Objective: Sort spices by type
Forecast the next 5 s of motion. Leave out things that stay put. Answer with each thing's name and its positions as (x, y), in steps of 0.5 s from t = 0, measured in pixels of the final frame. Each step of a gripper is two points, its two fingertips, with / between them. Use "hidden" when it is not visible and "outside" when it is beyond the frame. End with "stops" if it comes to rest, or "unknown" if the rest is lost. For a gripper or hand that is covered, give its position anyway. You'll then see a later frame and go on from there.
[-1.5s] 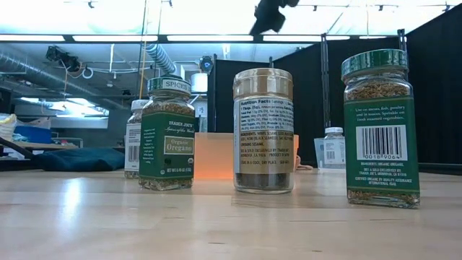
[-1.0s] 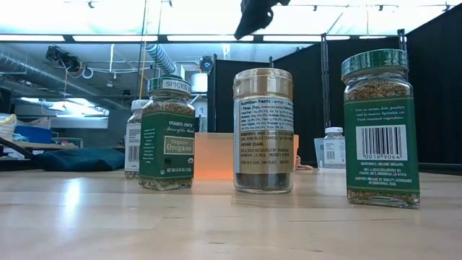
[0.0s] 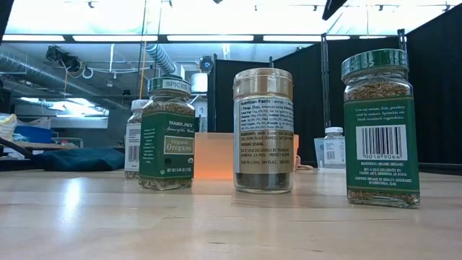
robot's left gripper: (221, 2)/outside (259, 11)/outside (281, 29)/outside (279, 45)/(265, 9) (285, 55)/(268, 23) (282, 78)/(263, 40) (281, 83)/(264, 52) (276, 89)/(261, 68) (275, 102)/(262, 85) (279, 100)/(265, 86) (279, 98)/(267, 88)
robot's right gripper: (331, 11)/(325, 20) outside/(336, 9) (350, 3)/(342, 12) (350, 3)/(343, 12) (350, 3)/(342, 12) (350, 3)/(342, 12) (350, 3)/(343, 12) (350, 3)/(343, 12) (349, 2)/(343, 12) (348, 2)/(343, 11) (345, 0)/(340, 10)

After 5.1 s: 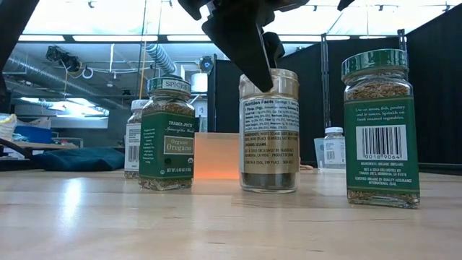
tan-lidded sesame seasoning jar: (269, 131) (259, 96) (249, 62) (241, 46) (234, 43) (224, 46) (208, 58) (194, 68) (186, 79) (183, 90) hidden
robot's left gripper: (279, 98)/(267, 88) (269, 85)/(258, 70) (263, 44)/(253, 29) (244, 26)/(232, 14) (245, 31)/(238, 18) (223, 33)/(229, 22) (196, 46)/(210, 42) (186, 57)/(204, 55) (175, 64)/(195, 64) (173, 92)/(193, 94) (177, 102)/(197, 103)

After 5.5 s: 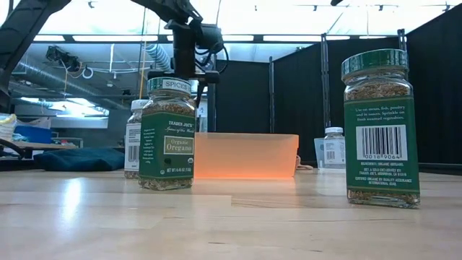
robot's left gripper: (176, 106)/(196, 106) (174, 108)/(194, 108) (174, 119)/(193, 120) (173, 122)/(193, 123) (172, 131)/(192, 132) (174, 133)/(195, 134) (173, 134)/(197, 135) (175, 134)/(198, 135) (178, 112)/(200, 113) (200, 56)/(214, 48) outside

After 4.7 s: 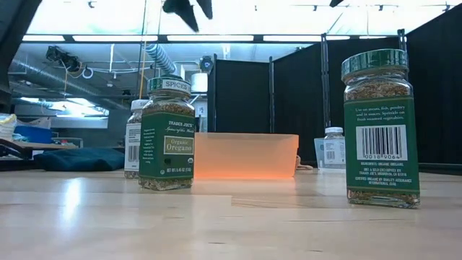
robot's left gripper: (198, 32)/(210, 19) outside (143, 7)/outside outside (184, 11)/outside (171, 44)/(149, 5) (192, 59)/(168, 29) (199, 77)/(180, 49) (195, 87)/(173, 65) (192, 96)/(171, 75) (188, 95)/(173, 82)
robot's right gripper: outside/(332, 6) outside/(332, 6) outside/(326, 0) outside outside outside/(316, 2) (304, 11)/(304, 21) (304, 15)/(304, 23) stops

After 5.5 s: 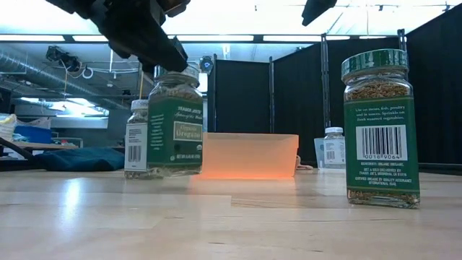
green-lidded oregano jar: (175, 121) (191, 95) (200, 83) (205, 88) (208, 105) (212, 121) (214, 130) (217, 136) (219, 143) stops
robot's left gripper: (197, 82)/(185, 67) (209, 61)/(203, 47) (216, 50)/(216, 41) (219, 61)/(224, 53) (226, 61)/(237, 54) (217, 94)/(228, 88) (214, 115)/(224, 109) (221, 123)/(232, 117) (220, 123)/(235, 114) (219, 111)/(234, 101) (224, 56)/(236, 41)
robot's right gripper: (304, 17)/(304, 25) (304, 17)/(304, 25) (304, 17)/(304, 25) (304, 17)/(304, 25) (304, 17)/(304, 25) (304, 17)/(304, 25) (302, 16)/(303, 24) (301, 16)/(302, 24) (301, 16)/(302, 24) (301, 15)/(301, 23) outside/(300, 12)

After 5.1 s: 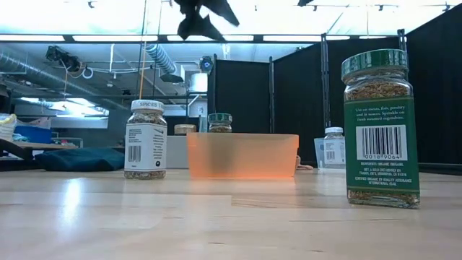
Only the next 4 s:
robot's left gripper: (227, 42)/(238, 26) outside outside outside outside outside outside outside outside
robot's right gripper: outside/(300, 5) outside outside/(300, 27) (344, 8)/(334, 47) (227, 26)/(240, 54) (151, 53)/(173, 71) (138, 81)/(162, 93) (128, 72)/(154, 88) (120, 91)/(148, 105)

